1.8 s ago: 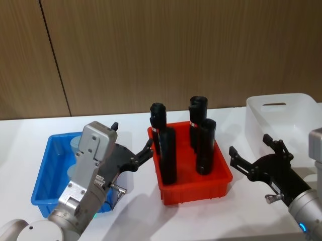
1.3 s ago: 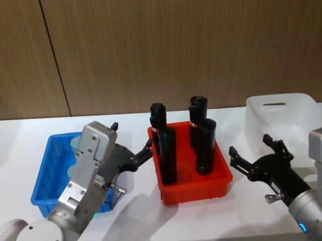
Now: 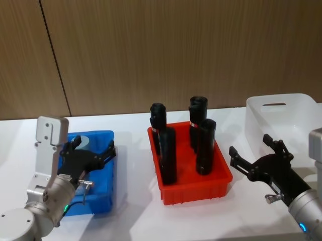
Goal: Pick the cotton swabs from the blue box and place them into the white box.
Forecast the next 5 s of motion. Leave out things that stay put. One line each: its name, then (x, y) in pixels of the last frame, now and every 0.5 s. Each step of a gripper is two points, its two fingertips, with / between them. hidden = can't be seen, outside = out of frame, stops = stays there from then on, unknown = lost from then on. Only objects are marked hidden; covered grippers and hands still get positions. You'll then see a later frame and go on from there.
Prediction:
cotton swab jar with blue lid: (80, 180) (80, 180) (80, 180) (80, 180) (81, 178) (81, 174) (90, 151) (108, 135) (127, 129) (145, 126) (163, 122)
robot's left gripper: (80, 141)/(112, 146) (71, 151)/(101, 153) (68, 156)/(97, 157) (67, 163)/(96, 163) (68, 169)/(94, 170) (72, 167)/(91, 167) (79, 139)/(99, 142) (99, 120)/(119, 125) (127, 113)/(146, 119) (153, 107)/(172, 114) (162, 105)/(181, 113)

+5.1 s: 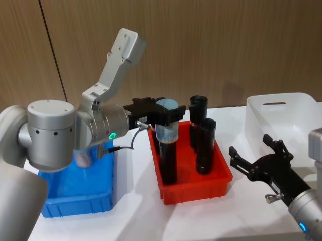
cotton swab jar with blue lid: (167, 121) (169, 120) (170, 120) (170, 120) (170, 120) (170, 120) (170, 120) (169, 120) (169, 120) (167, 119) (176, 117)
robot's left gripper: (163, 105)/(181, 112) (165, 104)/(183, 112) (165, 104)/(184, 112) (166, 104)/(184, 112) (166, 104)/(184, 112) (166, 104)/(184, 112) (166, 104)/(184, 112) (166, 104)/(184, 112) (166, 104)/(184, 112) (162, 103)/(187, 113) (161, 102)/(189, 114)
robot's right gripper: (231, 148)/(264, 137) (224, 151)/(254, 138) (214, 149)/(240, 135) (202, 142)/(227, 128) (187, 140)/(210, 125) (175, 138)/(198, 122) (166, 137)/(188, 121) (158, 135)/(180, 119) (156, 130)/(172, 119) (156, 128)/(170, 117) (156, 127)/(170, 117)

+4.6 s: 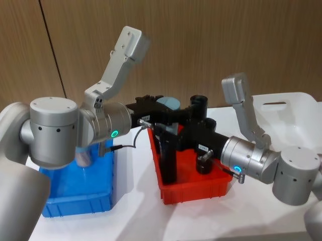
cotton swab jar with blue lid: (167, 119) (178, 117) (190, 115) (225, 111) (260, 106) (288, 109) (300, 121) (303, 142) (306, 162) stops
robot's right gripper: (155, 127)/(169, 117) (158, 126)/(173, 116) (180, 122)/(195, 113) (214, 114)/(230, 107) (248, 107)/(266, 102) (279, 111)/(297, 108) (291, 123)/(309, 120) (290, 128)/(314, 126) (290, 125)/(317, 122) (296, 112)/outside (301, 104)/outside

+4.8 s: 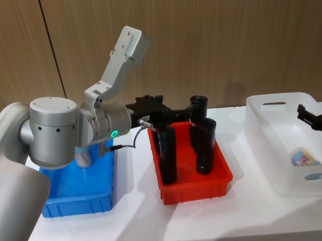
robot's left gripper: (161, 102)/(189, 114) (161, 102)/(189, 114) (157, 104)/(185, 116) (143, 110)/(172, 124) (131, 117)/(161, 132) (120, 125)/(152, 140) (116, 128)/(149, 143) stops
robot's right gripper: (300, 106)/outside (303, 102)/outside (295, 106)/outside (263, 127)/(294, 119) (236, 145)/(268, 134) (231, 148)/(264, 137) (231, 148)/(264, 137) (228, 148)/(259, 136) (215, 146)/(242, 134) (202, 144)/(227, 132) (201, 140)/(225, 130)

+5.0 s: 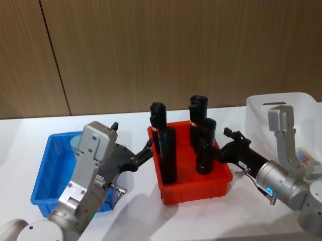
black plastic bag roll: (206, 147) (206, 147) (206, 147) (206, 147) (206, 147) (204, 143) (208, 124) (212, 104) (235, 88) (265, 89) (287, 98)
robot's right gripper: (201, 140)/(225, 130) (206, 138)/(229, 128) (201, 140)/(223, 130) (194, 140)/(215, 130) (194, 136)/(210, 129) (195, 131)/(206, 126) (196, 115)/(206, 110) (206, 88)/(217, 84) (229, 73)/(242, 69) (257, 74)/(270, 71) (282, 82)/(295, 79)

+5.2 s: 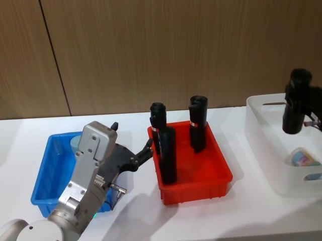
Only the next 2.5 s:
black plastic bag roll: (296, 101) (285, 117) (274, 132) (268, 140) stops
robot's right gripper: (289, 87)/(302, 84) (295, 95)/(312, 93) (291, 99)/(321, 95) stops

